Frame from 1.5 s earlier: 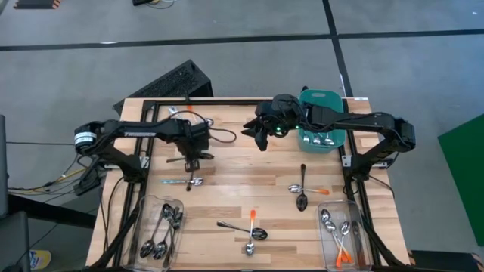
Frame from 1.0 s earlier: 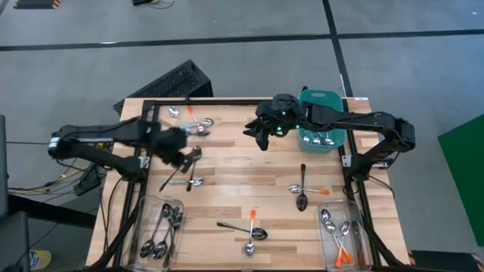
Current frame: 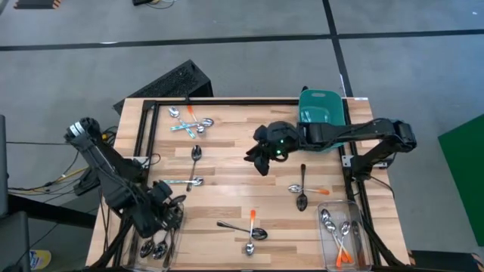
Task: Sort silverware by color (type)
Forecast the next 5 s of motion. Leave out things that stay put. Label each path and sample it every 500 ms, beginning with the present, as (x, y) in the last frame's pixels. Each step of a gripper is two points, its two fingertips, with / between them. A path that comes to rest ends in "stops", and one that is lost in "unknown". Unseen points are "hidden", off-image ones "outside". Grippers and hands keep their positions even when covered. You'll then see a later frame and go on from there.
large black spoon: (164, 216) (163, 223) (161, 230) stops
orange-handled spoon: (251, 233) (251, 233) (251, 233) (251, 233) (257, 226) (258, 226) (259, 225) (271, 218) (301, 217) hidden hidden
robot's left gripper: (169, 208)/(169, 208) (158, 216)/(159, 217) (170, 211)/(175, 216) (179, 205)/(183, 211) (177, 207)/(181, 214) (178, 207)/(181, 214) (177, 207)/(181, 213) (178, 205)/(182, 211) stops
robot's right gripper: (244, 160)/(246, 155) (253, 186)/(258, 183) (251, 224)/(256, 222) (247, 245)/(253, 242) (256, 236)/(263, 234) (256, 231)/(262, 229) (261, 227)/(262, 226) (266, 226)/(266, 226) (308, 217)/(308, 217) (350, 235)/(350, 235) (351, 242)/(353, 241)

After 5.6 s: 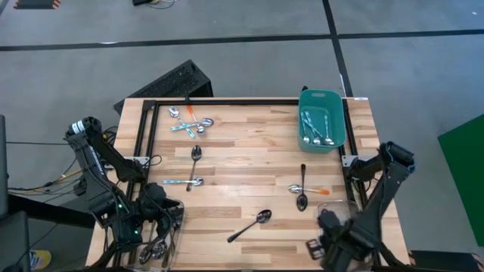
large black spoon: (251, 226) (251, 226) (251, 226) (251, 226) (246, 228) (234, 219) (220, 196) (211, 182) (208, 176) (192, 192) (173, 213)
robot's left gripper: (180, 203)/(184, 210) (181, 203)/(184, 210) (182, 206)/(186, 213) (186, 200)/(190, 207) (187, 202)/(191, 209) (190, 195)/(194, 203) (206, 185)/(208, 194) (214, 177)/(215, 186) (212, 181)/(212, 182) (194, 167)/(194, 167) (166, 195)/(166, 195)
robot's right gripper: (327, 244)/(332, 242) (283, 212)/(288, 210) (266, 201)/(274, 197) (265, 211)/(272, 206) (262, 223)/(265, 220) (257, 218)/(257, 218) (243, 200)/(243, 200) (235, 185)/(236, 185) (232, 180)/(233, 179) (237, 167)/(240, 165) (240, 152)/(244, 149)

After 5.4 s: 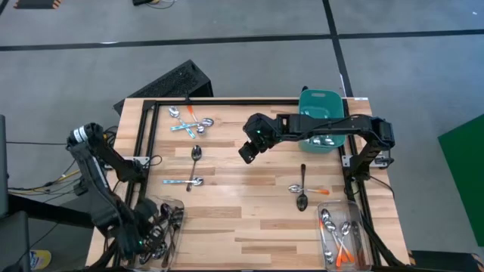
orange-handled spoon: (308, 190) (308, 190) (308, 190) (307, 189) (303, 186) (299, 184) hidden hidden hidden hidden hidden
robot's left gripper: (149, 229)/(150, 229) (155, 223)/(163, 229) (180, 179)/(188, 183) (195, 150)/(203, 154) (203, 151)/(211, 154) (204, 154)/(211, 158) (201, 141)/(207, 147) (195, 131)/(200, 138) (199, 133)/(202, 138) (202, 137)/(204, 142) (199, 140)/(201, 145)
robot's right gripper: (240, 153)/(244, 150) (255, 155)/(259, 152) (290, 167)/(294, 163) (299, 191)/(300, 183) (300, 192)/(303, 183) (294, 182)/(294, 181) (281, 178)/(281, 177) (303, 185)/(303, 185) (329, 218)/(329, 218) (340, 228)/(350, 226) (304, 194)/(316, 193)

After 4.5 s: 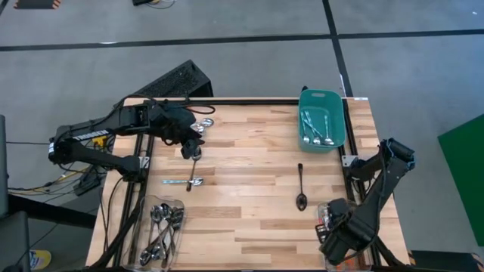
large black spoon: (301, 188) (301, 188) (301, 188) (294, 188) (276, 188) (253, 175) (227, 153) (221, 151) (201, 176) (176, 207) (156, 233)
robot's left gripper: (202, 137)/(204, 142) (199, 140)/(201, 145) (182, 147)/(185, 152) (174, 145)/(177, 150) (176, 139)/(180, 144) (198, 144)/(200, 149) (215, 137)/(216, 146) (229, 142)/(228, 149) (223, 148)/(223, 148) (184, 181)/(184, 181) (162, 221)/(162, 221)
robot's right gripper: (340, 228)/(350, 226) (304, 194)/(316, 193) (296, 183)/(305, 181) (299, 195)/(307, 193) (290, 196)/(291, 196) (239, 181)/(239, 180) (221, 154)/(222, 154) (220, 155)/(220, 154) (220, 157)/(220, 154) (225, 147)/(228, 141) (231, 141)/(235, 137)

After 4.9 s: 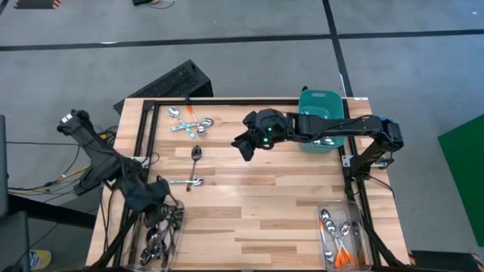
large black spoon: (194, 167) (194, 167) (194, 167) (194, 167) (194, 167) (194, 167) (193, 168) (186, 175) (173, 206) (166, 225) (168, 229)
blue-handled spoon: (184, 181) (184, 181) (184, 181) (184, 181) (184, 181) (184, 181) (187, 184) (201, 197) (209, 200) stops
robot's left gripper: (164, 219)/(164, 219) (157, 222)/(159, 225) (175, 197)/(180, 201) (190, 165)/(197, 168) (191, 164)/(198, 167) (195, 165)/(200, 168) (196, 167)/(196, 167) (189, 166)/(189, 166) (174, 206)/(174, 206) (161, 225)/(162, 225) (171, 228)/(177, 229)
robot's right gripper: (231, 144)/(235, 140) (233, 132)/(239, 128) (235, 134)/(241, 130) (238, 133)/(243, 129) (245, 133)/(249, 128) (245, 131)/(249, 126) (245, 132)/(249, 127) (244, 131)/(249, 126) (244, 132)/(248, 126) (243, 133)/(246, 127) (239, 161)/(240, 154)

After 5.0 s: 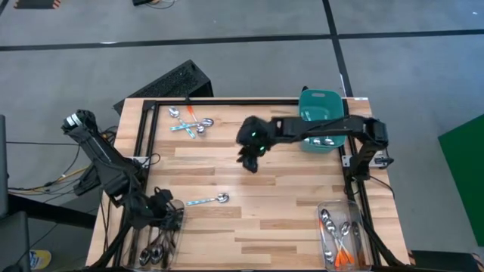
blue-handled spoon: (209, 200) (209, 200) (209, 200) (209, 200) (209, 200) (209, 200) (207, 202) (206, 203) (210, 200) (213, 196) (229, 171)
robot's left gripper: (171, 228)/(177, 229) (186, 207)/(189, 212) (194, 188)/(195, 194) (194, 188)/(196, 193) (200, 188)/(203, 194) (203, 194)/(205, 201) (204, 195)/(206, 202) (203, 196)/(205, 203) (201, 194)/(203, 201) (201, 194)/(203, 201) (202, 179)/(205, 186)
robot's right gripper: (239, 161)/(240, 154) (227, 182)/(228, 174) (221, 197)/(221, 189) (221, 198)/(222, 189) (226, 202)/(228, 194) (222, 200)/(224, 194) (215, 199)/(215, 192) (215, 200)/(216, 194) (214, 207)/(213, 200) (222, 205)/(222, 201) (237, 177)/(237, 177)

